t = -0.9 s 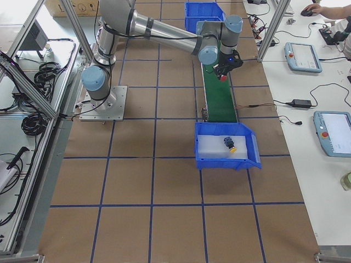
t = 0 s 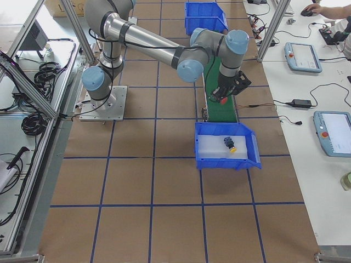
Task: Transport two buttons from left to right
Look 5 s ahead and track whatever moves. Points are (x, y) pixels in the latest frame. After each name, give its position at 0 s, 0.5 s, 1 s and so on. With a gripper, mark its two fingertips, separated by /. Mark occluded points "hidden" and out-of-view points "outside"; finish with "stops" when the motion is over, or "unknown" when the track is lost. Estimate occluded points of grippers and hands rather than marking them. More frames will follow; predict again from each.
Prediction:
red-capped push button: (221, 98) (221, 121) (222, 135) (224, 142) (227, 150) stops
robot gripper: (218, 100)/(223, 96) (217, 123)/(223, 119) (219, 137)/(224, 133) (221, 145)/(227, 140) (224, 152)/(229, 148) (220, 140)/(225, 136) (211, 113)/(216, 109) (201, 80)/(204, 77) (191, 47)/(191, 44) (189, 42)/(189, 39) (190, 45)/(190, 42)

